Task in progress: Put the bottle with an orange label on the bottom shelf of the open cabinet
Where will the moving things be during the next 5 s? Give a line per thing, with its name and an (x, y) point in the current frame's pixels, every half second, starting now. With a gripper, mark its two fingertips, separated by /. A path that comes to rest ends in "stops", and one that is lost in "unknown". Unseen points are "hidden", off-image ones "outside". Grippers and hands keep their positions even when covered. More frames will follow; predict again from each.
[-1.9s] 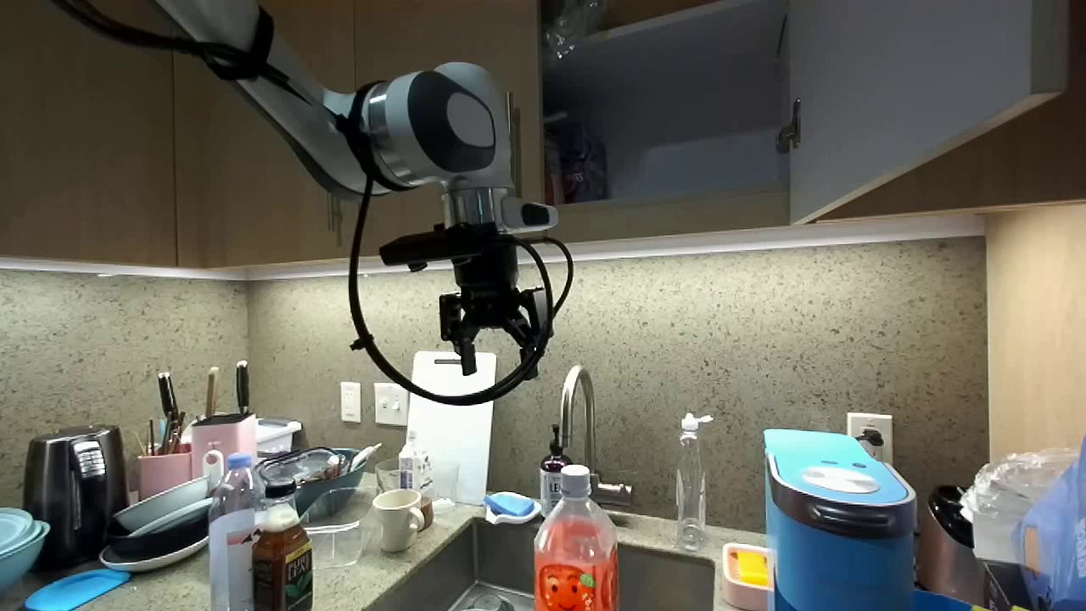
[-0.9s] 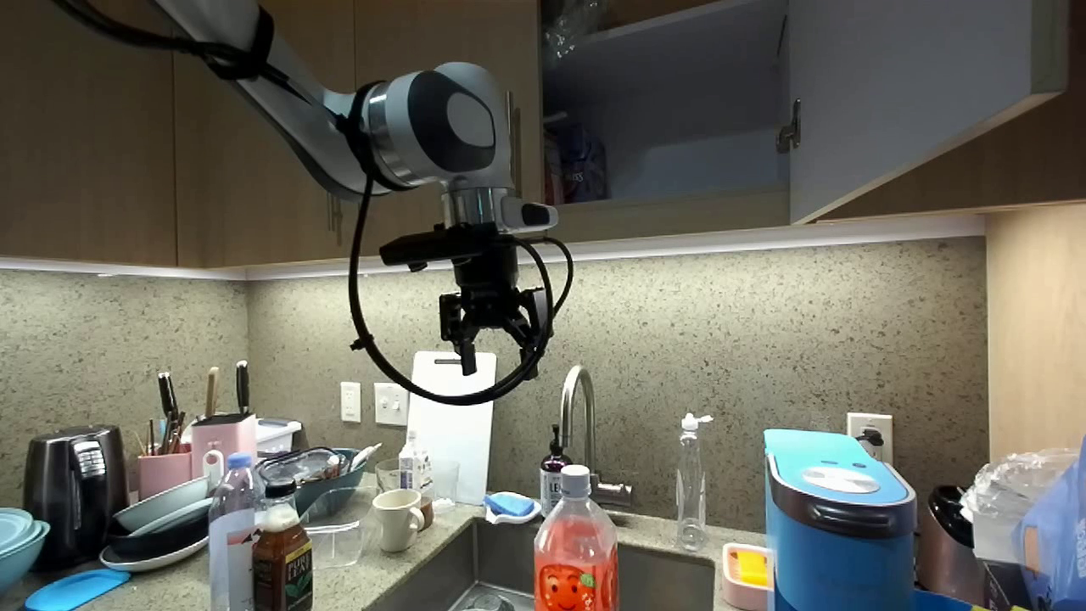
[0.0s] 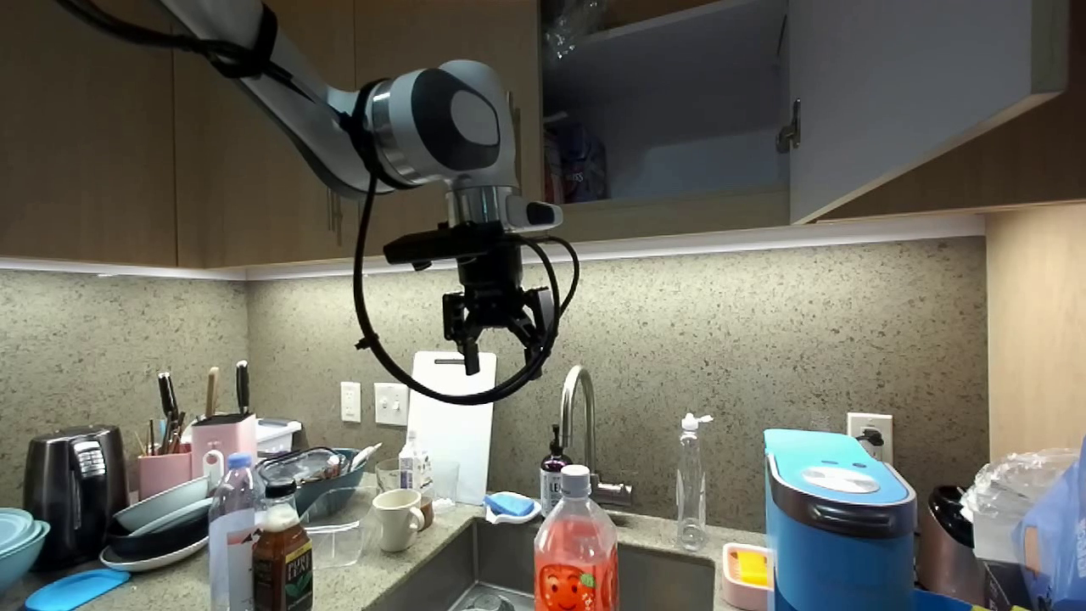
gripper: (532, 378)/(476, 375) (566, 384)/(507, 377) (567, 401)/(507, 393) (588, 425)/(528, 417) (597, 443)/(536, 432) (601, 465)/(540, 452) (599, 459)/(537, 448) (598, 473)/(535, 461) (600, 482)/(538, 470) (602, 485)/(540, 473) (595, 497)/(547, 486)

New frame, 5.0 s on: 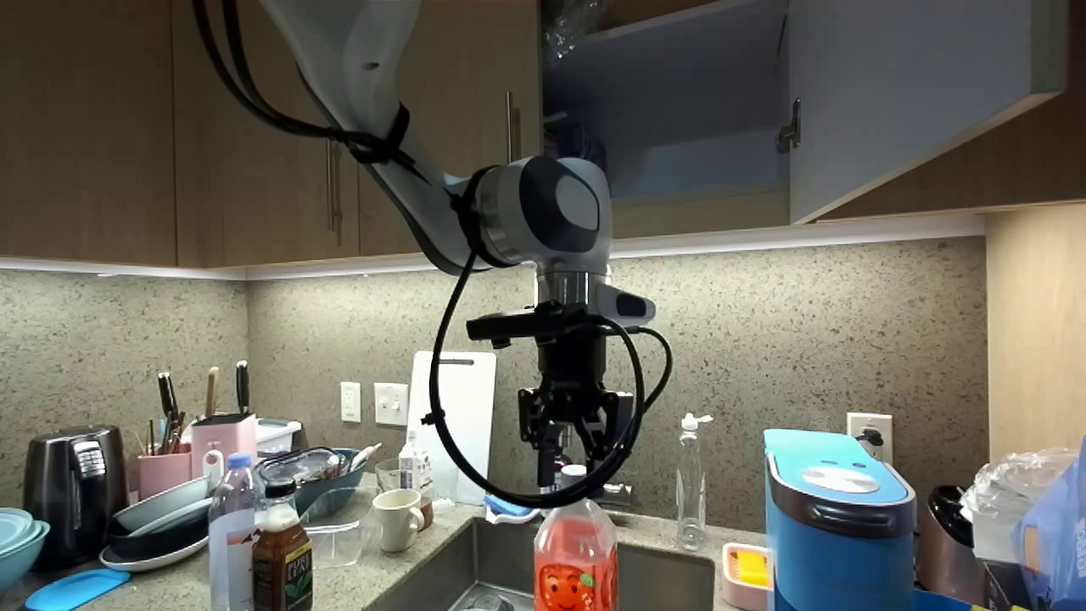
clear bottle with orange label: (575, 570) (574, 565) (573, 550) (567, 475) (561, 400) (555, 290) (551, 175) (559, 115) (565, 90) (593, 97) (670, 102)
gripper: (595, 497)/(547, 486) (583, 501)/(558, 495) (579, 480)/(556, 473) (556, 348)/(538, 340) (553, 327)/(535, 319) (557, 212)/(538, 206) (549, 93)/(530, 88) (556, 24)/(537, 18) (559, 3)/outside (578, 18)/(560, 11) (687, 1)/outside

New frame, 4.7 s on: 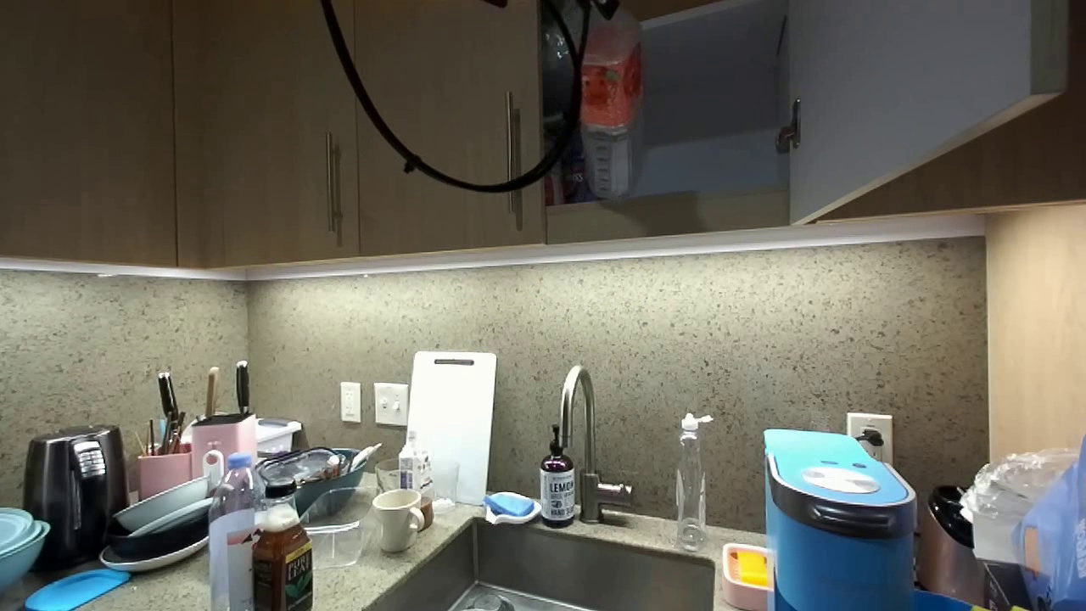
clear bottle with orange label: (609, 100) (700, 103) (710, 118) (726, 124) (730, 142) (723, 163) (729, 151) (738, 150) (735, 166) (743, 165) (751, 163)
gripper: (613, 12)/(594, 5) (701, 27)/(683, 19) (692, 74)/(674, 64) (709, 84)/(692, 76) (705, 126)/(688, 119) (686, 159)/(670, 156) (702, 128)/(684, 125) (714, 128)/(695, 125) (706, 161)/(687, 159) (737, 160)/(705, 158) (760, 156)/(707, 154)

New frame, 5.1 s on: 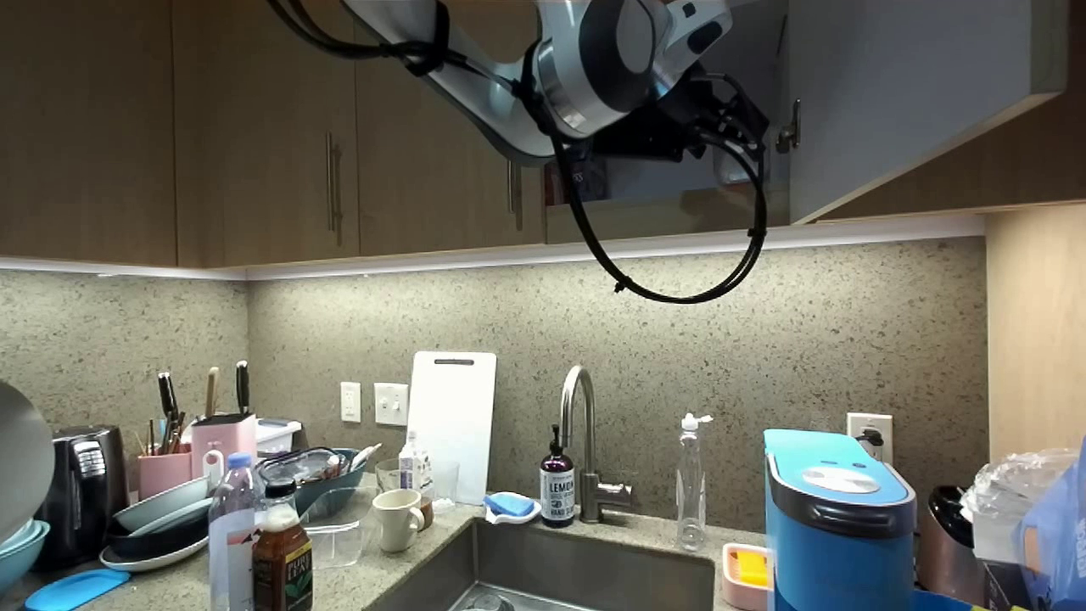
clear bottle with orange label: (753, 163) (753, 163) (750, 166) (749, 168) (742, 169) (727, 171) (704, 177) stops
gripper: (757, 156)/(704, 153) (758, 155)/(705, 153) (748, 155)/(696, 150) (749, 154)/(699, 144) (755, 163)/(705, 150) (668, 192)/(626, 178) (653, 193)/(612, 179) (639, 196)/(598, 182) (612, 200)/(571, 187) (621, 177)/(581, 164) (618, 115)/(579, 103)

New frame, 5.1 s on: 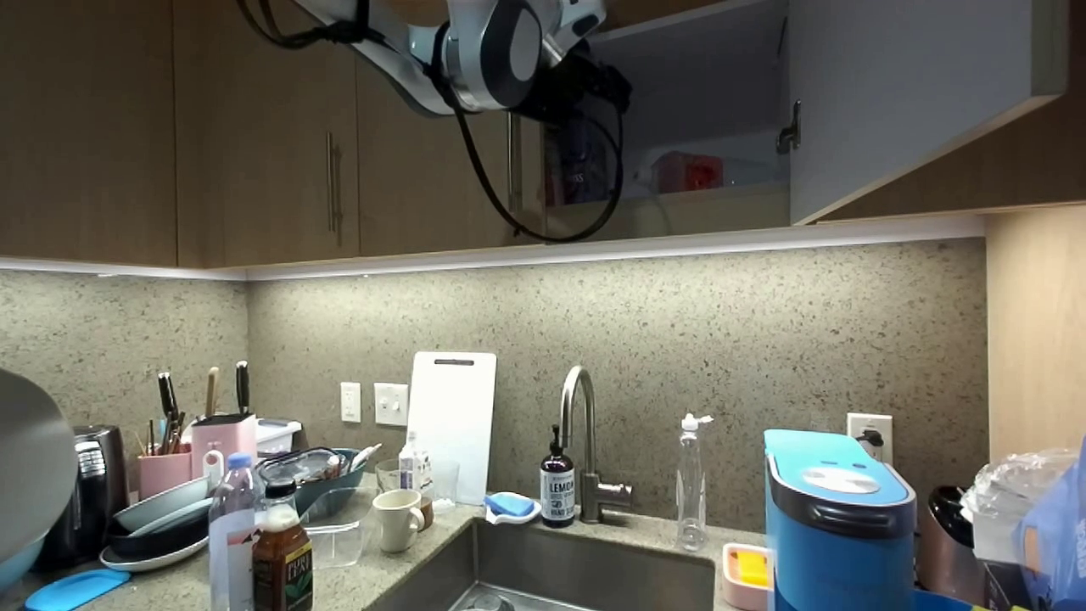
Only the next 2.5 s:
gripper: (623, 105)/(583, 94) (609, 128)/(569, 118) (604, 136)/(564, 125) (621, 121)/(578, 121) (671, 98)/(625, 108) (670, 97)/(624, 107)

